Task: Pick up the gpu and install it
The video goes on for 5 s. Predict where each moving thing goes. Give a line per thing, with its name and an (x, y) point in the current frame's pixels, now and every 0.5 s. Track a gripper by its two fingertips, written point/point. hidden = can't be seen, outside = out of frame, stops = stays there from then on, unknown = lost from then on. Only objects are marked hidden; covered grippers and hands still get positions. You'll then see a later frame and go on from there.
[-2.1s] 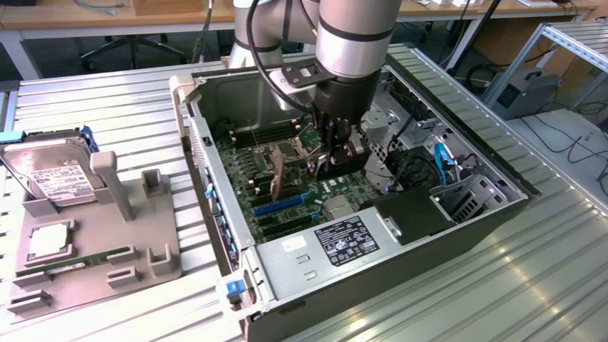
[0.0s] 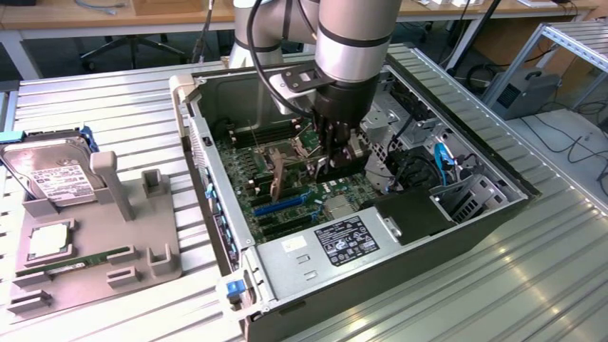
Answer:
graphics card: (318, 172) (317, 172) (317, 173) (316, 174) (314, 174) (312, 175) (309, 176) (308, 176) stops
gripper: (327, 162)/(332, 170) (327, 163)/(332, 171) (326, 164)/(331, 172) (324, 165)/(329, 173) (321, 166)/(325, 174) (318, 167)/(322, 175) (316, 167)/(321, 175) (314, 168)/(319, 176) stops

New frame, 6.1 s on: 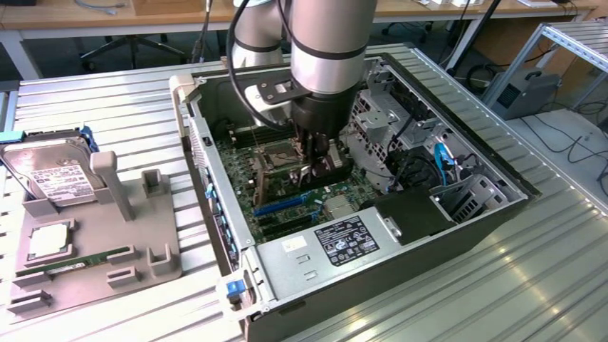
graphics card: (303, 179) (302, 179) (301, 179) (300, 180) (299, 181) (297, 182) (295, 183) (292, 185) (289, 185) stops
gripper: (310, 170)/(315, 179) (309, 171)/(314, 179) (308, 171)/(312, 180) (308, 171)/(312, 180) (307, 172)/(311, 180) (305, 173)/(309, 181) (300, 174)/(304, 182) (298, 176)/(302, 185) (297, 176)/(301, 185) (294, 177)/(297, 185) (291, 178)/(295, 186)

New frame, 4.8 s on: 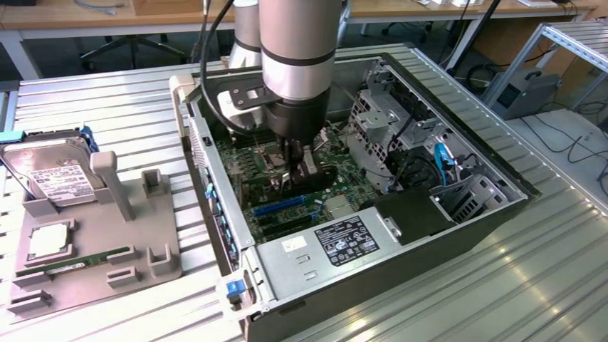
graphics card: (286, 186) (282, 187) (280, 188) (278, 189) (277, 190) stops
gripper: (292, 177)/(296, 186) (288, 179)/(291, 187) (285, 180)/(289, 189) (283, 182)/(286, 190) (282, 183)/(285, 191) (282, 184)/(285, 192) stops

